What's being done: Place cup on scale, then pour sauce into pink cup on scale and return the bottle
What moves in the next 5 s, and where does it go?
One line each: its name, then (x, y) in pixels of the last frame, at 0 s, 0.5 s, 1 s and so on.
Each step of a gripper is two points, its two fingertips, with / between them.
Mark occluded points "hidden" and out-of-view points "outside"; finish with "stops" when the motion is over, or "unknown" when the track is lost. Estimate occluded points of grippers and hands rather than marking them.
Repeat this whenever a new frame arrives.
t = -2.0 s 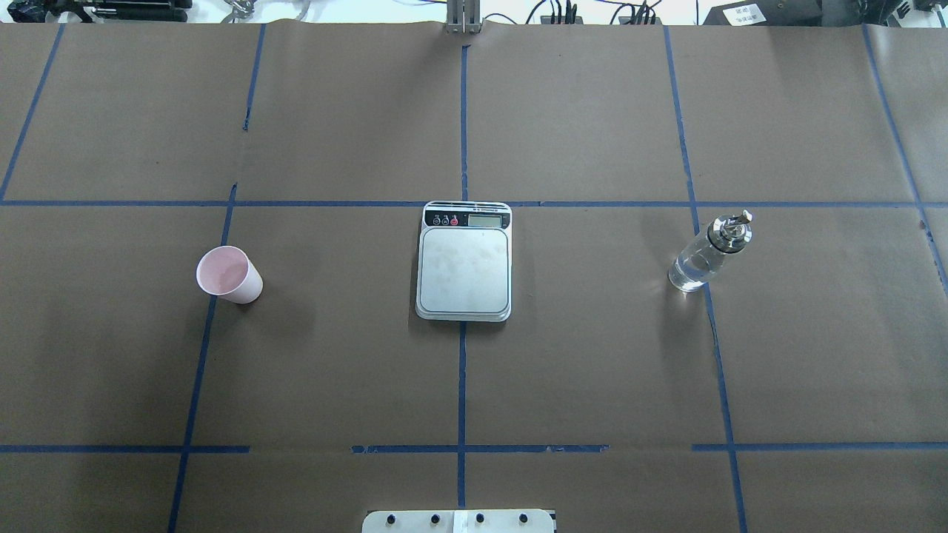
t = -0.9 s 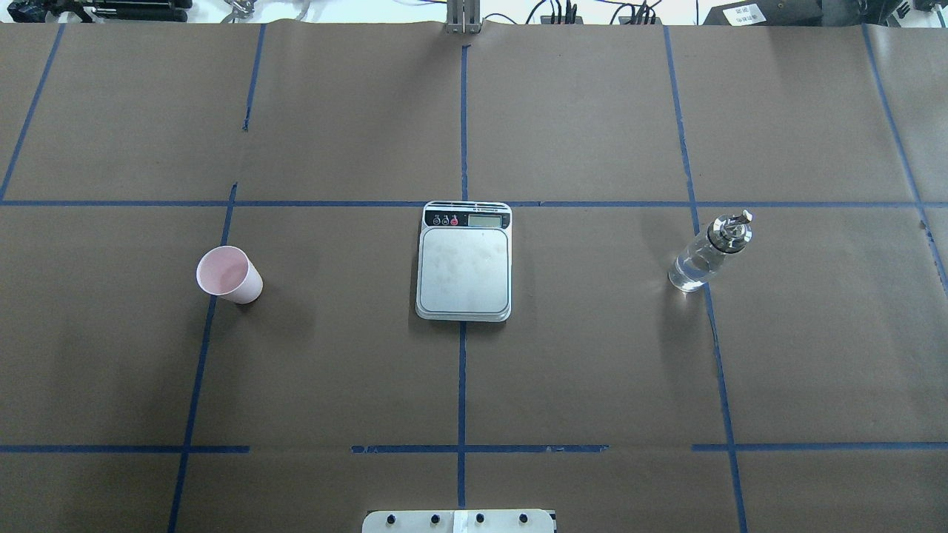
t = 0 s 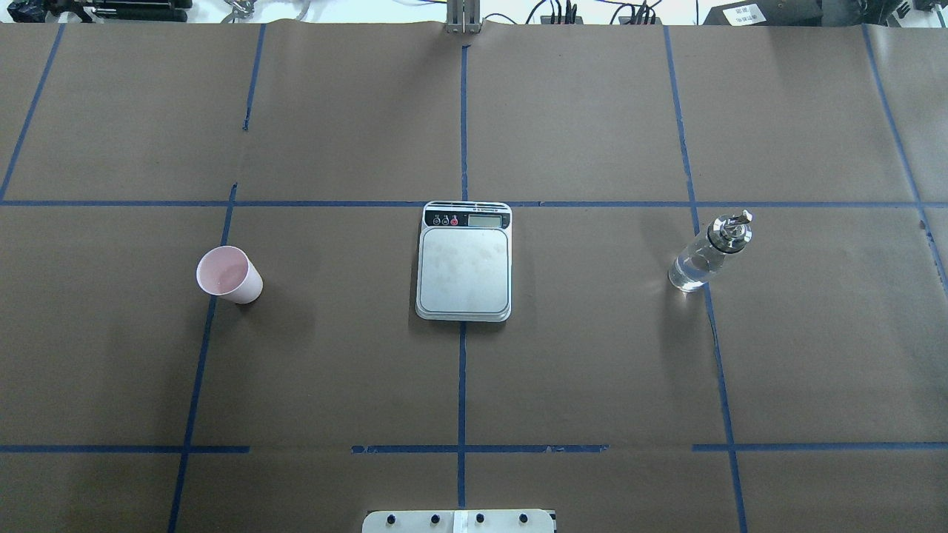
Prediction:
pink cup: (230, 275) (230, 275) (230, 275) (230, 275) (230, 275) (230, 275) (230, 275) (237, 274) (283, 260) (364, 243) (432, 242)
robot's left gripper: outside (30, 229)/(81, 244) (128, 238)/(181, 251) (170, 244)/(221, 256) (178, 253)/(224, 264) (188, 260)/(224, 268) (194, 266)/(225, 273) (218, 271)/(220, 271) (254, 251)/(256, 251) (346, 246)/(348, 246) (414, 244)/(416, 244)

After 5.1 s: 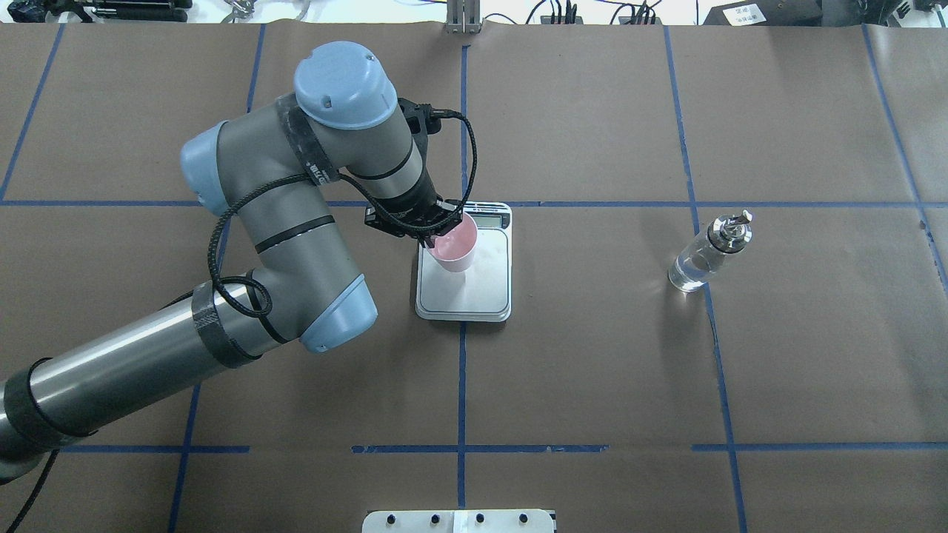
robot's left gripper: (427, 242)/(429, 242) (442, 251)/(444, 251) (440, 252)/(446, 252) (422, 243)/(453, 244) (343, 212)/(379, 213) (316, 203)/(353, 204) (311, 201)/(349, 203) (256, 183)/(294, 191) (141, 148)/(181, 166) (70, 135)/(110, 158) (50, 141)/(91, 166)
robot's right gripper: outside outside outside outside (864, 221)/(904, 216) (803, 264)/(840, 262) (733, 313)/(776, 303) (692, 318)/(739, 309) (697, 303)/(749, 295) (701, 293)/(753, 287) (689, 282)/(742, 277)

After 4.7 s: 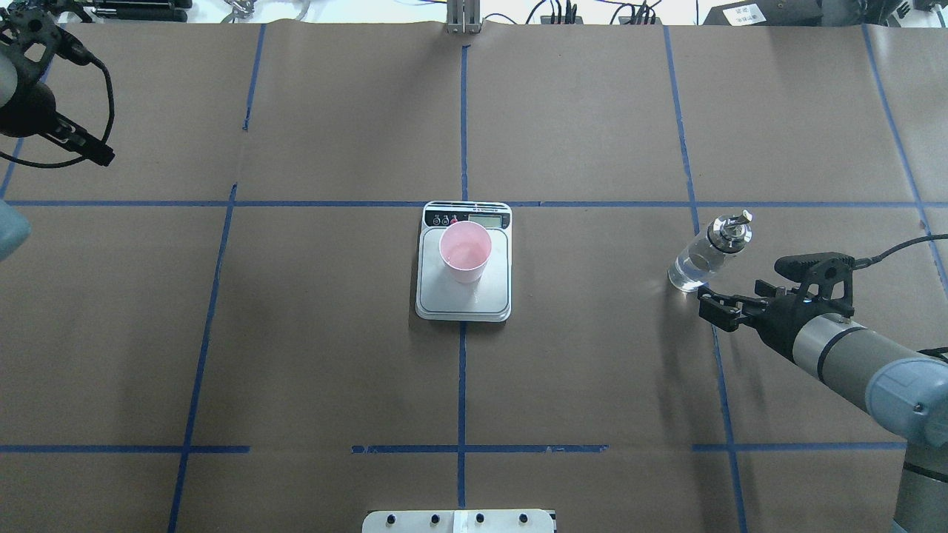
clear bottle with metal spout: (708, 253) (708, 253) (708, 253) (708, 253) (708, 253) (708, 253) (708, 253) (708, 253) (707, 252) (703, 248) (658, 236)
robot's right gripper: (698, 285)/(751, 280) (683, 281)/(736, 276) (675, 279)/(728, 274) (672, 275)/(725, 270) (671, 271)/(724, 266) (667, 263)/(720, 258) (669, 258)/(722, 254) (670, 255)/(722, 252) (676, 249)/(713, 247) (672, 244)/(710, 238) (636, 228)/(676, 221)

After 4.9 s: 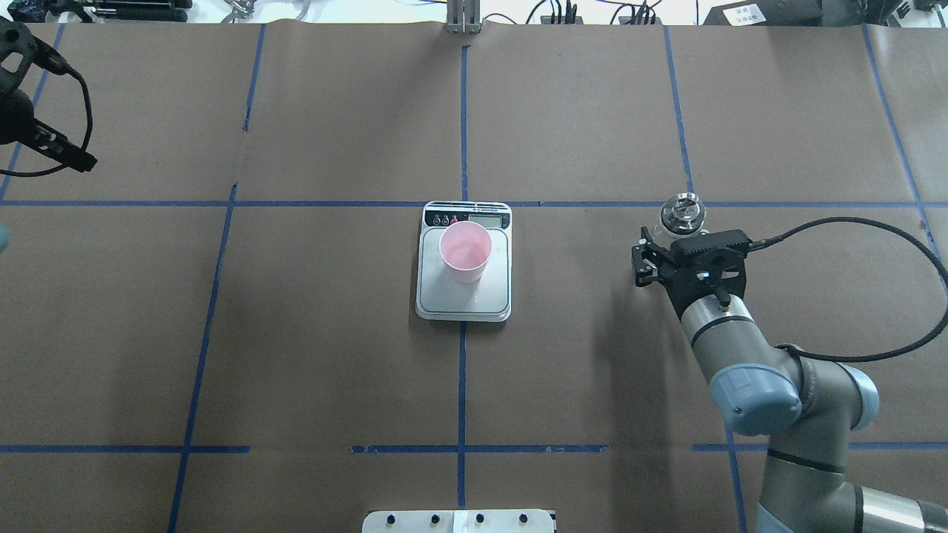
clear bottle with metal spout: (668, 237) (627, 233) (588, 231) (575, 238) (569, 241) (567, 243) (562, 244) (559, 240) (564, 233) (569, 226) (571, 222)
robot's right gripper: (648, 232)/(687, 225) (609, 224)/(650, 216) (577, 230)/(619, 220) (553, 241)/(594, 229) (546, 243)/(585, 230) (560, 251)/(595, 232) (558, 252)/(584, 226) (559, 244)/(581, 215) (571, 238)/(588, 207) (579, 235)/(588, 201) (583, 230)/(588, 195)

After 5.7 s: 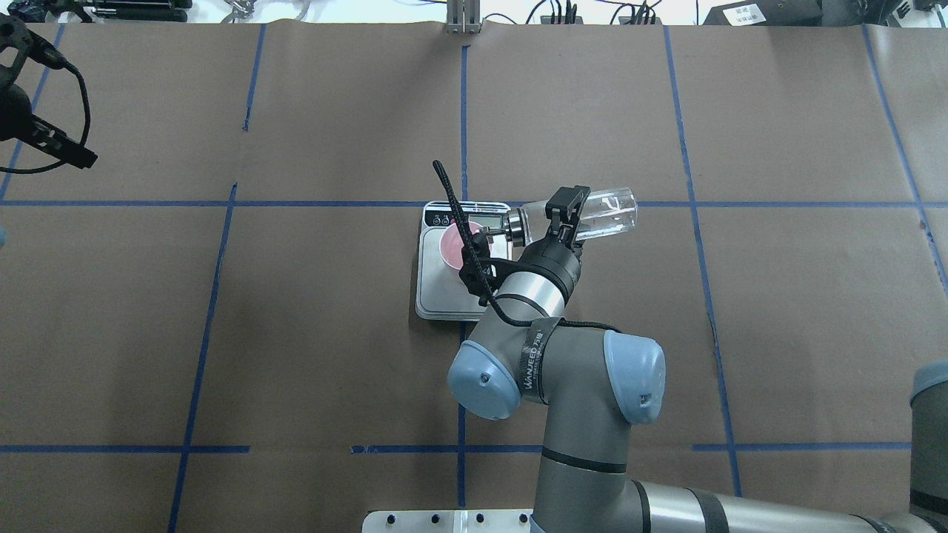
clear bottle with metal spout: (572, 218) (573, 215) (575, 212) (575, 212) (574, 211) (568, 210) (565, 213) (575, 210) (588, 196) (606, 188) (647, 193)
robot's right gripper: (583, 225)/(581, 188) (586, 222)/(581, 186) (589, 221)/(582, 185) (589, 221)/(582, 185) (587, 220)/(582, 183) (581, 218)/(583, 182) (570, 223)/(581, 188) (575, 224)/(595, 190) (572, 217)/(607, 192) (580, 208)/(623, 198) (619, 199)/(662, 200)

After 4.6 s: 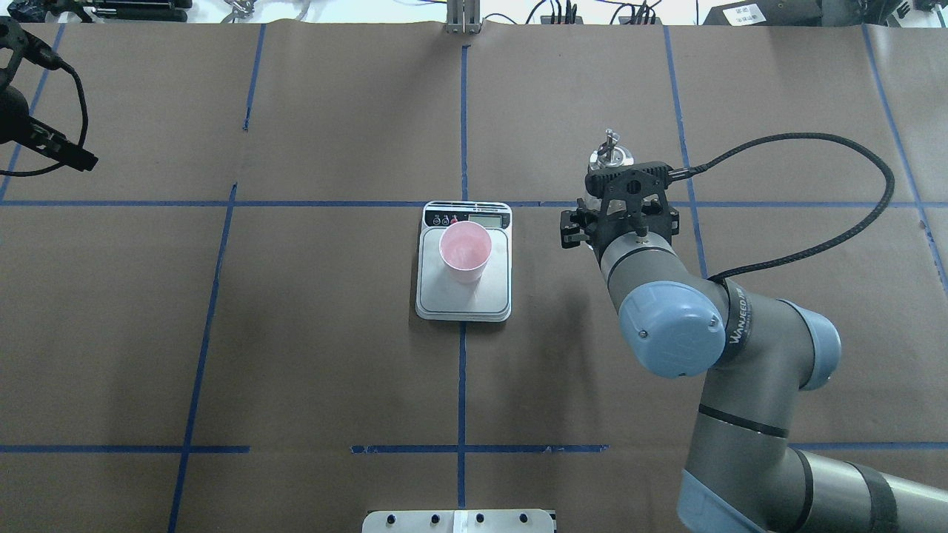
clear bottle with metal spout: (610, 187) (657, 195) (683, 205) (707, 216) (711, 225) (715, 233) (717, 238) (716, 241) (716, 243) stops
robot's right gripper: (584, 205)/(627, 199) (627, 198)/(670, 200) (663, 203)/(704, 209) (675, 214)/(716, 219) (679, 223)/(719, 227) (687, 231)/(725, 235) (687, 234)/(725, 238) (687, 236)/(725, 240) (687, 237)/(725, 241) (686, 239)/(724, 243) (677, 244)/(731, 249)

